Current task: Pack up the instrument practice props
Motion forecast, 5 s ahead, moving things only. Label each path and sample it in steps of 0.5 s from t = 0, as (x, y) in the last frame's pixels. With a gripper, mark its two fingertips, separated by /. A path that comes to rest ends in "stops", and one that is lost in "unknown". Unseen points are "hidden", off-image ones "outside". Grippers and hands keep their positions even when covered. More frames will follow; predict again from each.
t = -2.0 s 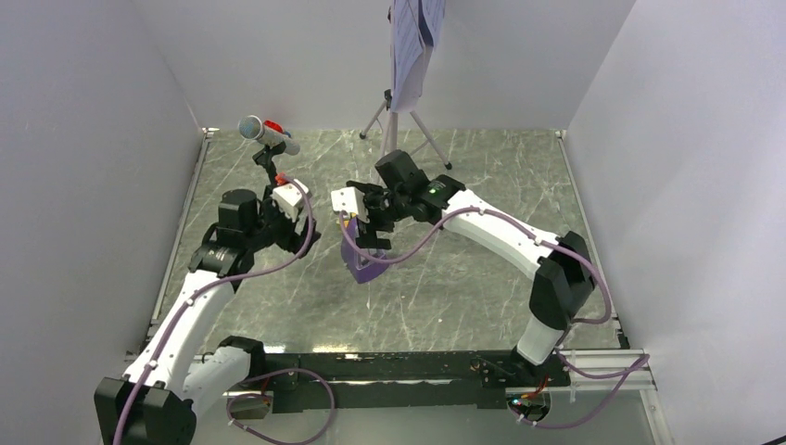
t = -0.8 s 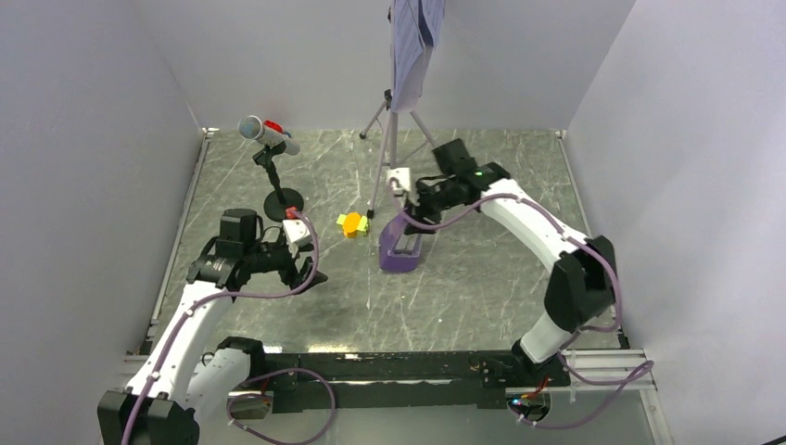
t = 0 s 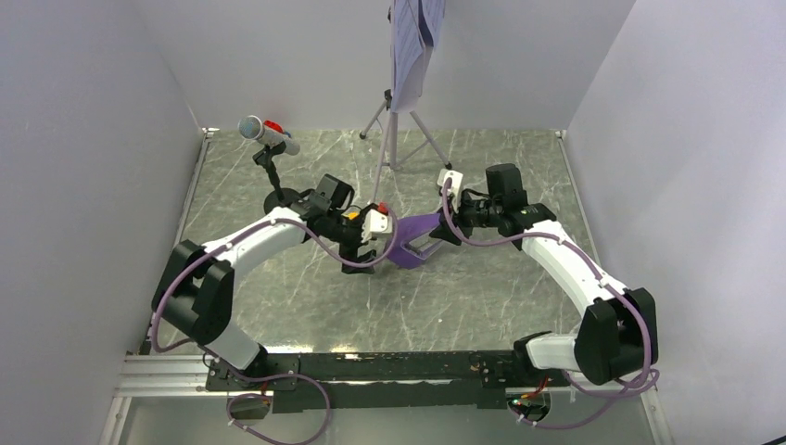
purple metronome: (416, 241) (416, 241) (416, 241) (416, 241) (415, 242) (410, 245) (404, 249) (403, 250) (401, 253) (358, 262) (282, 261)
robot's left gripper: (376, 240)/(374, 271) (389, 231)/(388, 263) (396, 229)/(396, 257) (395, 237)/(396, 252) (392, 232)/(396, 259) (372, 218)/(382, 251) (380, 217)/(385, 251) (406, 216)/(407, 248) (405, 225)/(405, 244) (361, 237)/(363, 255) (268, 222)/(283, 235)
robot's right gripper: (430, 233)/(436, 215) (433, 234)/(439, 217) (434, 235)/(440, 217) (433, 232)/(439, 214) (432, 232)/(438, 215) (416, 231)/(421, 213) (405, 195)/(420, 164) (444, 214)/(464, 191) stops

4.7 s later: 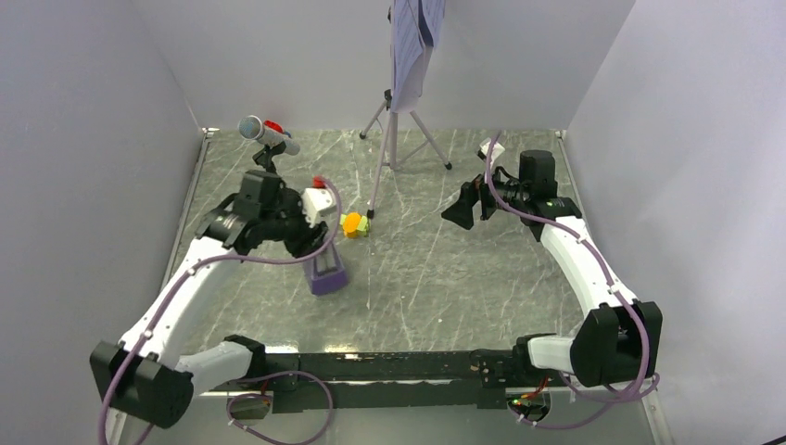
purple metronome: (324, 264) (242, 257) (216, 262) (208, 262) stops
orange and green toy: (352, 225) (352, 225) (352, 225) (352, 225) (352, 225) (352, 225) (352, 225) (352, 225) (349, 227) (337, 231) (325, 234)
sheet music page: (430, 22) (430, 22) (430, 22) (430, 22) (430, 22) (430, 22) (430, 22) (431, 22) (436, 25) (449, 35) (459, 45)
sheet music page: (408, 50) (408, 50) (408, 50) (408, 50) (408, 50) (408, 50) (408, 50) (407, 51) (402, 54) (382, 62) (362, 70)
robot's left gripper: (317, 229)/(326, 246) (226, 224)/(246, 232) (183, 239)/(205, 239) (176, 234)/(210, 235) (189, 197)/(229, 209) (275, 186)/(298, 213) (319, 167)/(337, 192) (338, 170)/(354, 194) (345, 173)/(360, 198) (339, 176)/(356, 200) (346, 167)/(364, 188)
robot's right gripper: (443, 213)/(462, 194) (441, 210)/(459, 192) (440, 209)/(458, 192) (438, 212)/(455, 195) (439, 208)/(456, 188) (436, 174)/(452, 153) (422, 153)/(436, 132) (413, 139)/(425, 120) (417, 151)/(422, 137) (418, 173)/(422, 164) (416, 201)/(420, 190)

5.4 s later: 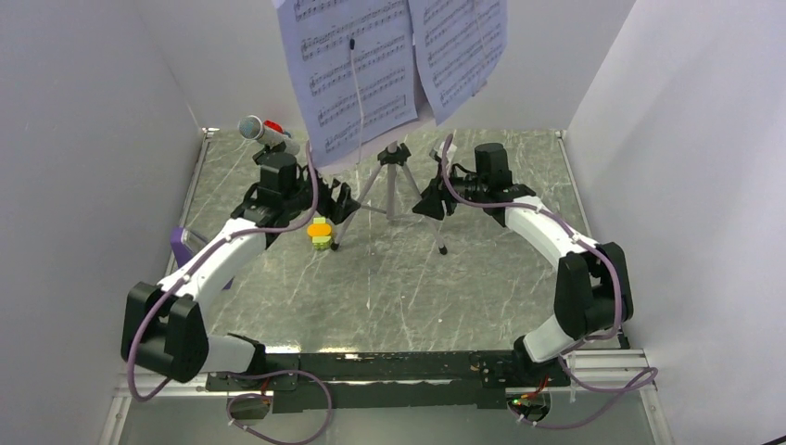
orange and green toy: (321, 234) (319, 234) (319, 234) (319, 230) hidden hidden (314, 199) stops
sheet music page: (458, 50) (450, 54) (450, 54) (450, 57) (452, 67) stops
sheet music page: (350, 75) (343, 80) (343, 80) (327, 74) (312, 62) stops
robot's left gripper: (340, 185)/(360, 206) (325, 228)/(343, 251) (334, 215)/(352, 237) (338, 195)/(356, 217) (336, 182)/(357, 202) (326, 186)/(349, 207) (319, 224)/(335, 251) (333, 195)/(343, 238) (360, 144)/(371, 188) (377, 127)/(389, 167) (427, 116)/(432, 162)
robot's right gripper: (412, 209)/(417, 199) (411, 215)/(418, 196) (418, 227)/(427, 205) (410, 235)/(416, 219) (391, 253)/(395, 236) (393, 264)/(401, 239) (434, 237)/(457, 214) (525, 206)/(565, 195) (519, 182)/(559, 143) (522, 132)/(553, 96) (515, 123)/(533, 91)

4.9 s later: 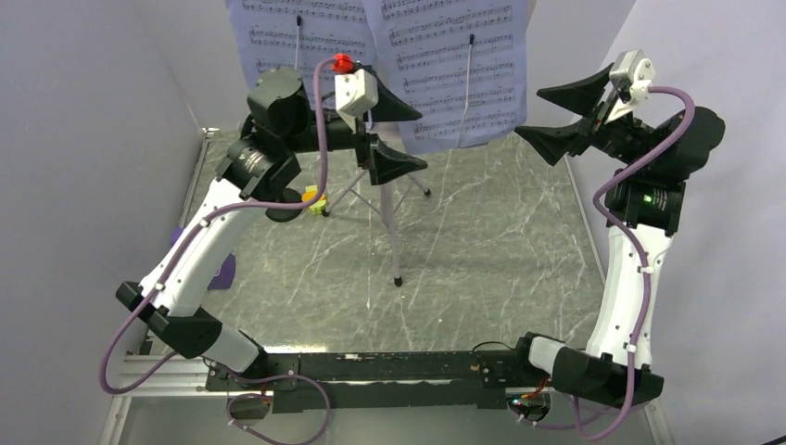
sheet music page: (452, 70) (452, 70) (452, 70) (453, 70) (465, 67) (512, 67) (581, 68) (589, 132) (575, 201) (545, 251) (512, 224)
robot's left gripper: (421, 116)/(427, 162) (458, 110)/(464, 155) (474, 111)/(480, 157) (474, 111)/(480, 157) (474, 111)/(480, 158) (473, 112)/(478, 159) (470, 109)/(477, 156) (441, 92)/(458, 141) (413, 82)/(433, 136) (410, 84)/(429, 139) (382, 102)/(400, 154)
robot's right gripper: (517, 125)/(537, 91) (509, 117)/(521, 93) (505, 113)/(511, 101) (502, 114)/(506, 105) (512, 100)/(512, 100) (588, 76)/(588, 76) (660, 99)/(660, 99) (652, 151)/(652, 151) (597, 219)/(597, 219) (548, 236)/(548, 236) (540, 227)/(540, 227)

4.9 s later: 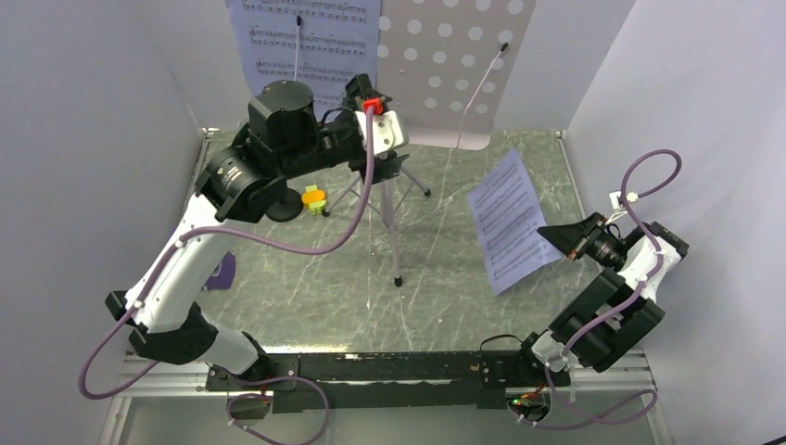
sheet music page: (512, 222) (510, 238) (526, 242) (547, 245) stops
robot's left gripper: (390, 99)/(407, 151) (304, 120)/(329, 171) (300, 127)/(325, 177) (297, 128)/(323, 178) (295, 128)/(320, 178) (293, 128)/(319, 178) (245, 120)/(285, 163) (224, 107)/(273, 144) (290, 92)/(319, 131) (298, 89)/(321, 125) (302, 80)/(318, 101)
robot's right gripper: (540, 228)/(540, 228) (542, 239)/(542, 239) (567, 249)/(567, 249) (586, 255)/(586, 255) (592, 258)/(593, 259) (586, 259)/(599, 264) (566, 214)/(588, 217) (585, 118)/(610, 114) (558, 92)/(606, 43) (464, 65)/(484, 28) (400, 71)/(416, 35)

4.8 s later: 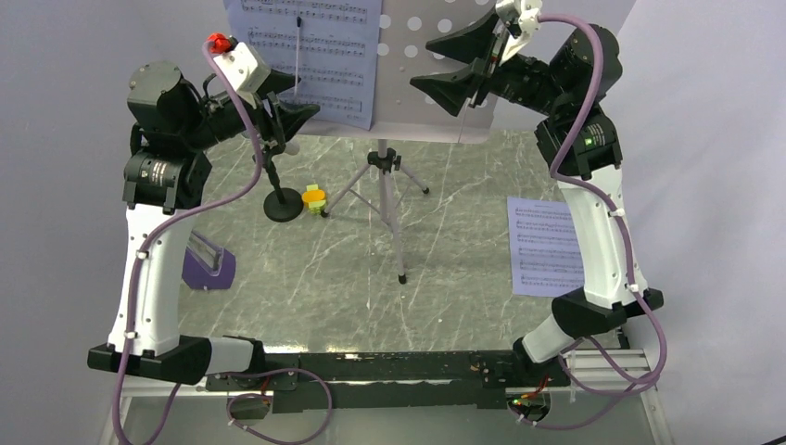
sheet music page: (308, 59) (307, 58) (303, 59) (289, 62) (284, 62) (283, 62) (282, 59) (325, 26) (460, 15) (675, 107) (578, 157)
robot's left gripper: (301, 79)/(319, 105) (305, 87)/(308, 91) (307, 94)/(307, 94) (300, 104)/(300, 104) (302, 97)/(302, 97) (302, 97)/(302, 97) (302, 96)/(302, 96) (288, 79)/(306, 101) (258, 68)/(295, 103) (223, 121)/(271, 157) (264, 193)/(295, 224)
robot's right gripper: (412, 76)/(427, 43) (366, 63)/(387, 27) (360, 51)/(390, 12) (349, 80)/(366, 31) (359, 27)/outside (333, 39)/(348, 2) (334, 31)/(336, 25) outside outside outside (591, 171)/(591, 171)

